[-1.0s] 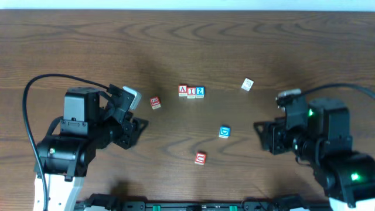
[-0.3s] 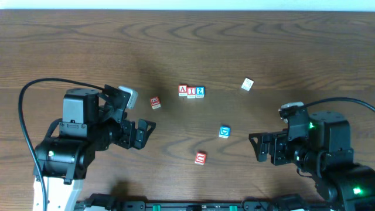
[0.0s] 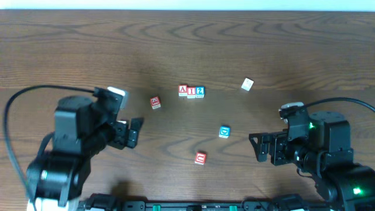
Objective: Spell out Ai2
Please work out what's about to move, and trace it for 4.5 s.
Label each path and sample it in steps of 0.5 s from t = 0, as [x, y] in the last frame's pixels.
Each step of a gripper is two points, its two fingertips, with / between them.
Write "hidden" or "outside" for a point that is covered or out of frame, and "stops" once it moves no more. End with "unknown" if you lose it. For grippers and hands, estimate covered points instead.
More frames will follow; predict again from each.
robot's left gripper: [113, 109]/[143, 120] [86, 124]/[119, 125] [84, 134]/[114, 131] stops
robot's right gripper: [250, 137]/[281, 132] [250, 137]/[281, 132] [250, 137]/[281, 132] [250, 137]/[281, 132] [250, 137]/[281, 132] [251, 136]/[282, 132] [258, 148]/[291, 135] [250, 154]/[279, 143] [247, 156]/[274, 145] [246, 156]/[274, 145]

